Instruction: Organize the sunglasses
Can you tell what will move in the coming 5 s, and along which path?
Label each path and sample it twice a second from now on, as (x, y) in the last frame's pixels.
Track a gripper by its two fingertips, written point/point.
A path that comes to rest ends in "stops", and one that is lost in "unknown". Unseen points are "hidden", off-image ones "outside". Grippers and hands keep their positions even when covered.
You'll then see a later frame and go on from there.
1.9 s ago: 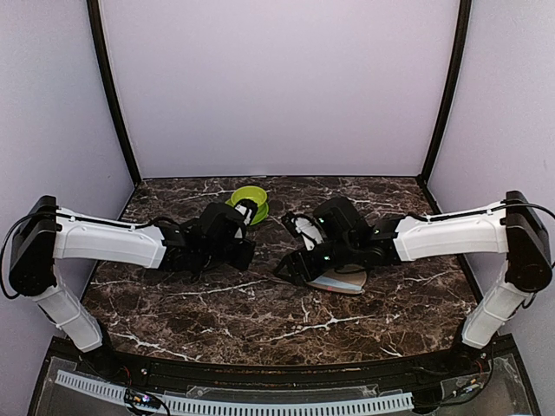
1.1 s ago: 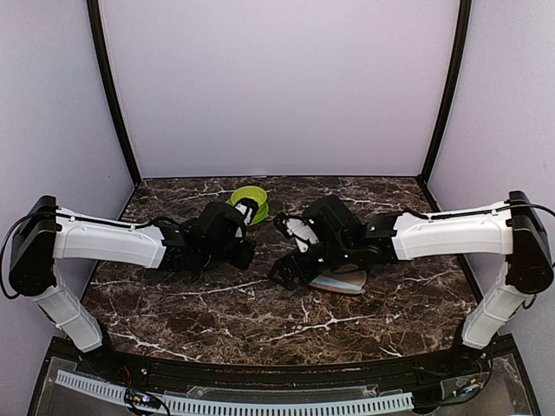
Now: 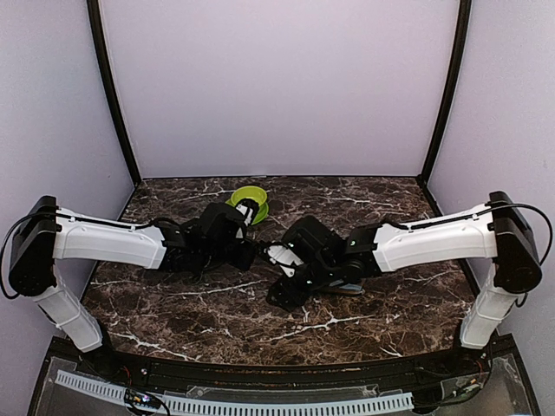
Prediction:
robot's left gripper: (251, 244)/(253, 245) (250, 247)/(252, 248) (253, 245)/(254, 245) (253, 245)/(254, 245) (252, 245)/(254, 246) (250, 243)/(251, 244) (245, 240)/(247, 240) (244, 239)/(246, 240) (243, 234)/(244, 234) (241, 233)/(252, 237) (234, 224)/(251, 231)
robot's right gripper: (268, 302)/(285, 282) (272, 311)/(292, 288) (274, 288)/(295, 281) (270, 289)/(287, 284) (269, 283)/(283, 277) (272, 284)/(285, 278) (275, 276)/(280, 286) (276, 277)/(280, 286) (276, 270)/(281, 277) (278, 273)/(285, 277) (287, 276)/(295, 273)

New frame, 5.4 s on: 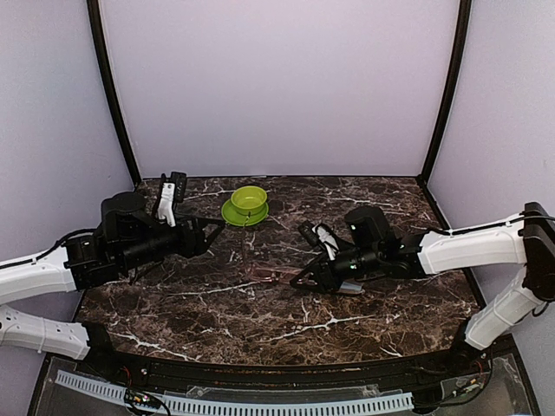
pink translucent sunglasses: (268, 271) (269, 273) (273, 274) (274, 274) (274, 283) stops
robot's left gripper: (207, 220)/(224, 223) (227, 237)/(244, 240) (246, 250)/(264, 256) (250, 250)/(268, 260) (259, 243)/(274, 259) (256, 257)/(262, 288) (261, 269)/(263, 304) (272, 269)/(274, 302) (271, 273)/(273, 294) (271, 278)/(272, 289) (267, 279)/(269, 291)
robot's right gripper: (292, 283)/(299, 276) (290, 286)/(296, 278) (288, 283)/(295, 276) (288, 282)/(294, 274) (292, 291)/(298, 283) (291, 287)/(298, 284) (290, 283)/(296, 286) (288, 287)/(295, 291) (288, 288)/(294, 292) (287, 286)/(294, 290) (291, 289)/(302, 291)

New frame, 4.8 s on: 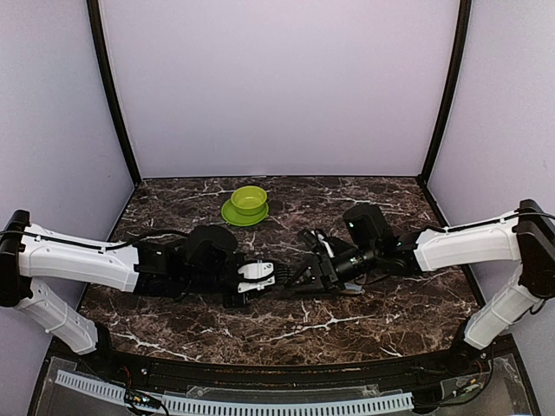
pink translucent sunglasses: (277, 286) (272, 287) (268, 291) (265, 305) (263, 317) (264, 319) (265, 320) (265, 319) stops
robot's left gripper: (269, 278)/(270, 289) (259, 282)/(261, 293) (264, 295)/(265, 303) (266, 314)/(266, 318) (270, 317)/(269, 320) (269, 322)/(268, 325) (270, 323)/(269, 325) (271, 322)/(270, 325) (272, 319)/(271, 324) (275, 315)/(274, 319) (275, 316)/(275, 319)
robot's right gripper: (287, 288)/(297, 293) (303, 280)/(315, 272) (296, 308)/(310, 272) (296, 320)/(307, 277) (292, 328)/(296, 286) (288, 326)/(289, 294) (289, 327)/(289, 297) (291, 324)/(290, 300) stops

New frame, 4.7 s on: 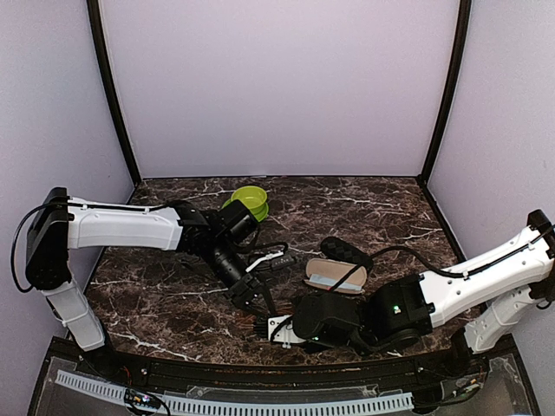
pink translucent sunglasses: (265, 315) (265, 315) (262, 305) (264, 290) (267, 287) (268, 286) (269, 286) (272, 286) (274, 286) (282, 286) (289, 293)
open glasses case with tan lining: (336, 276) (336, 276) (336, 276) (336, 276) (336, 276) (335, 276) (334, 277) (323, 279) (313, 281) (303, 284) (298, 286)
robot's left gripper: (275, 316)/(275, 319) (275, 315)/(275, 318) (271, 306)/(272, 309) (266, 288)/(268, 292) (269, 286)/(270, 289) (269, 285)/(271, 289) (270, 285)/(272, 288) (271, 287)/(273, 290) (275, 286)/(276, 289) (284, 282)/(286, 285) (289, 293)/(291, 298)
robot's right gripper: (292, 324)/(292, 300) (293, 330)/(295, 295) (306, 323)/(316, 283) (344, 267)/(365, 254) (358, 278)/(373, 274) (356, 278)/(367, 276) (356, 277)/(364, 276) (352, 276)/(358, 274) (340, 278)/(343, 276) (327, 276)/(330, 272) (322, 275)/(325, 271)

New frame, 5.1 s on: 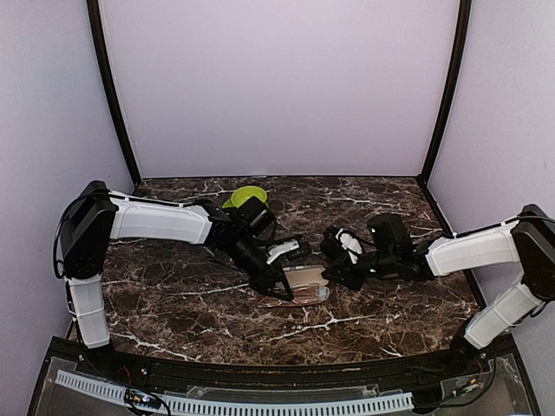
robot's left gripper: (290, 294)/(291, 299) (295, 293)/(296, 298) (296, 295)/(297, 300) (298, 296)/(298, 302) (299, 295)/(299, 304) (299, 294)/(299, 305) (299, 291)/(300, 304) (298, 287)/(300, 302) (298, 286)/(300, 302) (302, 293)/(303, 311) (303, 295)/(303, 315)

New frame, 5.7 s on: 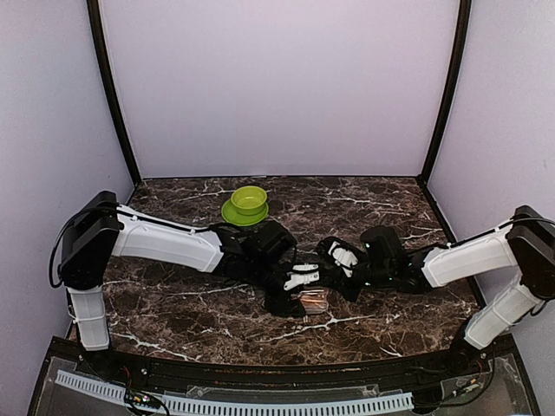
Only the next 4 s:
pink translucent sunglasses: (297, 302) (297, 302) (294, 302) (292, 305) (290, 308) stops
open glasses case with tan lining: (297, 295) (296, 296) (293, 298) (291, 300) (290, 302) stops
robot's left gripper: (302, 291)/(303, 312) (299, 288)/(301, 311) (298, 281)/(302, 305) (264, 275)/(273, 293) (255, 295)/(262, 300) (252, 299)/(262, 303) (251, 299)/(265, 302) (254, 301)/(268, 304) (258, 302)/(269, 304)
robot's right gripper: (321, 282)/(322, 280) (320, 282)/(321, 280) (318, 283)/(319, 280) (318, 285)/(320, 282) (314, 287)/(316, 283) stops

